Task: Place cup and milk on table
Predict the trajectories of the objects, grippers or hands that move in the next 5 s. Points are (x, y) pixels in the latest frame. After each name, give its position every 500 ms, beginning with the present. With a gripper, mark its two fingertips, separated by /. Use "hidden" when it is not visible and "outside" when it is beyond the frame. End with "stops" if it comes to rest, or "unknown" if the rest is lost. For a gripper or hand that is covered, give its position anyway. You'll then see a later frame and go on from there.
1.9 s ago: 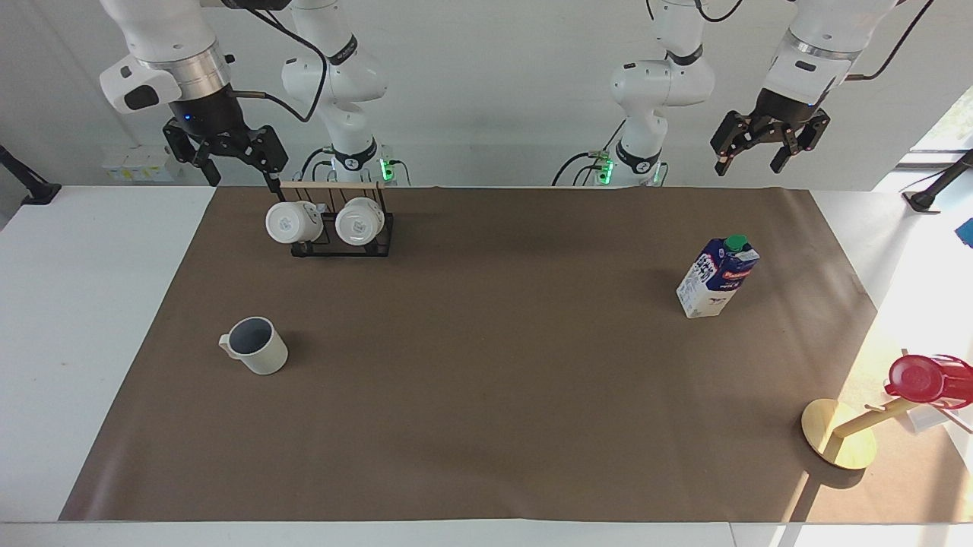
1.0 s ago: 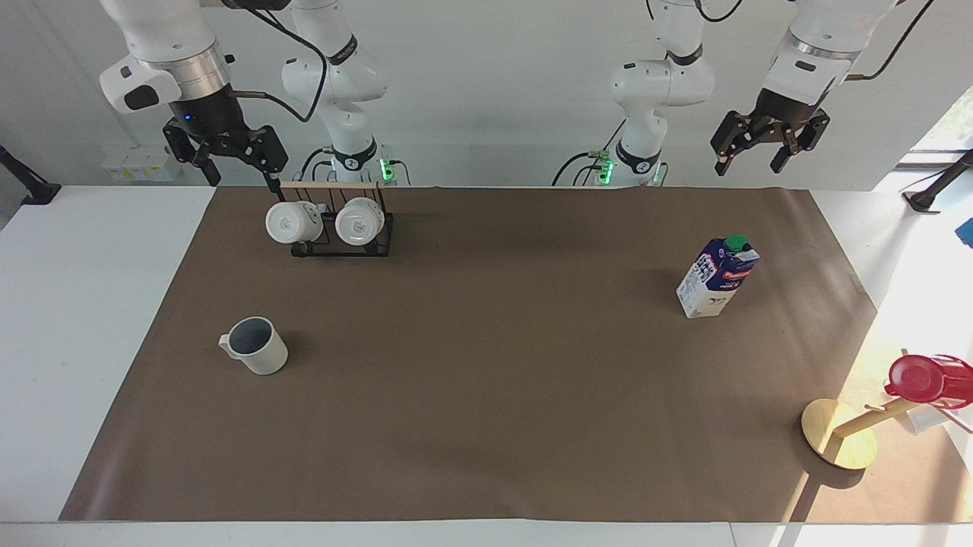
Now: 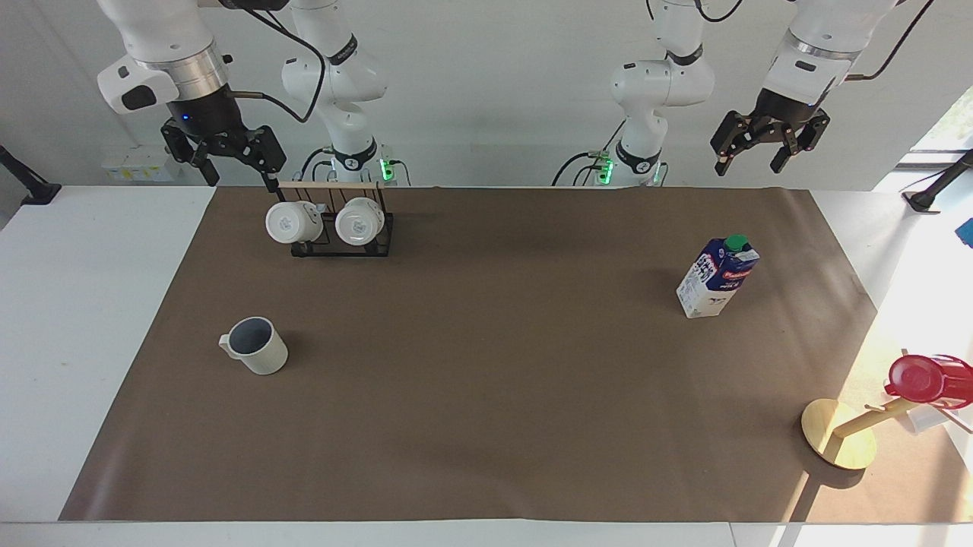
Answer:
white mug with dark interior: (255, 345) (255, 345) (255, 345) (255, 345) (255, 345) (255, 345) (255, 345) (256, 345) (271, 343) (313, 335) (408, 311)
robot's right gripper: (216, 182)/(271, 188) (214, 184)/(270, 190) (204, 200)/(258, 207) (202, 256)/(255, 263) (227, 304)/(276, 308) (240, 329)/(285, 333) (251, 338)/(295, 342) (267, 346)/(292, 347) (281, 348)/(283, 348) (333, 335)/(335, 335) (433, 310)/(435, 310)

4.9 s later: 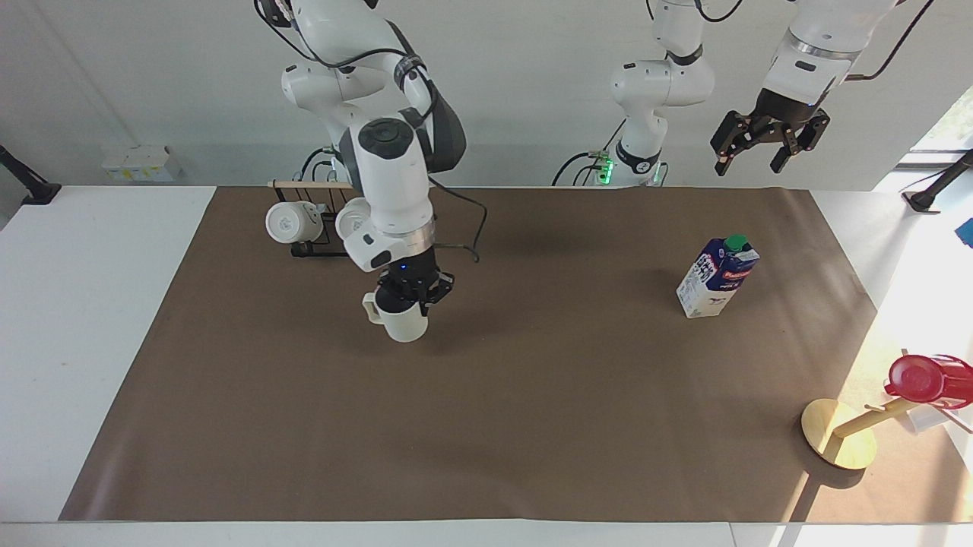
white mug with dark interior: (398, 313) (474, 299) (519, 292) (530, 289) stops
blue and white milk carton: (716, 277) (716, 277) (716, 277) (716, 277) (716, 277) (716, 277) (716, 277) (716, 277) (716, 277) (719, 277) (694, 278)
robot's left gripper: (723, 171)/(775, 169) (723, 171)/(775, 169) (725, 172)/(776, 168) (722, 175)/(772, 172) (709, 223)/(754, 219) (717, 235)/(763, 236) (714, 243)/(758, 243) (712, 246)/(756, 247) (716, 250)/(747, 251) (722, 253)/(746, 253) (703, 253)/(727, 252)
robot's right gripper: (423, 312)/(425, 312) (495, 301)/(497, 301) (539, 295)/(541, 295) (552, 293)/(554, 293) (545, 294)/(559, 297) (531, 285)/(575, 291) (473, 272)/(519, 283) (364, 245)/(412, 258) (274, 212)/(323, 224) (233, 184)/(284, 194) (223, 175)/(276, 185)

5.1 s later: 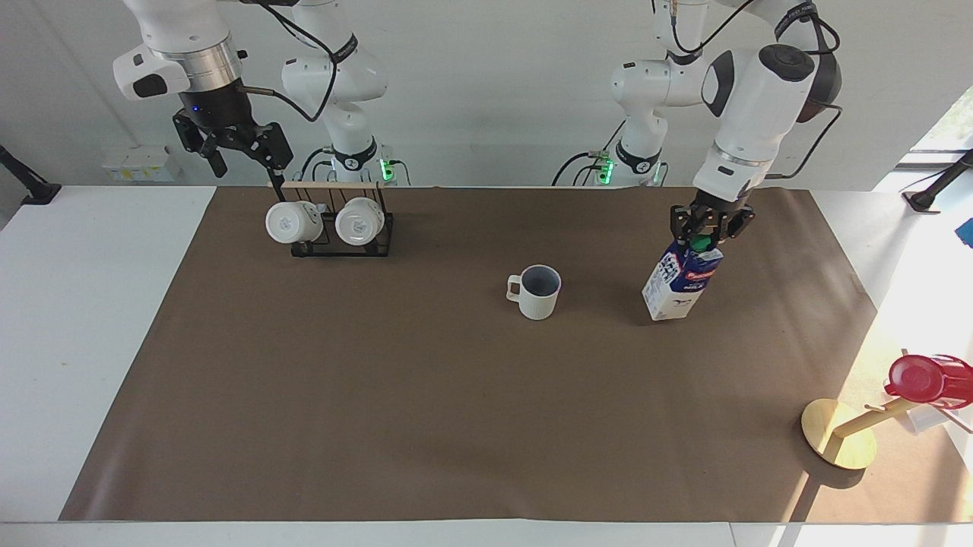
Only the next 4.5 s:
blue and white milk carton: (681, 278) (639, 277) (614, 278) stops
robot's left gripper: (683, 252)/(707, 251) (638, 251)/(662, 250) (612, 259)/(635, 257) (608, 262)/(634, 261) (599, 248)/(643, 244) (673, 211)/(723, 208) (734, 173)/(789, 172) (742, 165)/(797, 164) (727, 153)/(782, 155) unknown

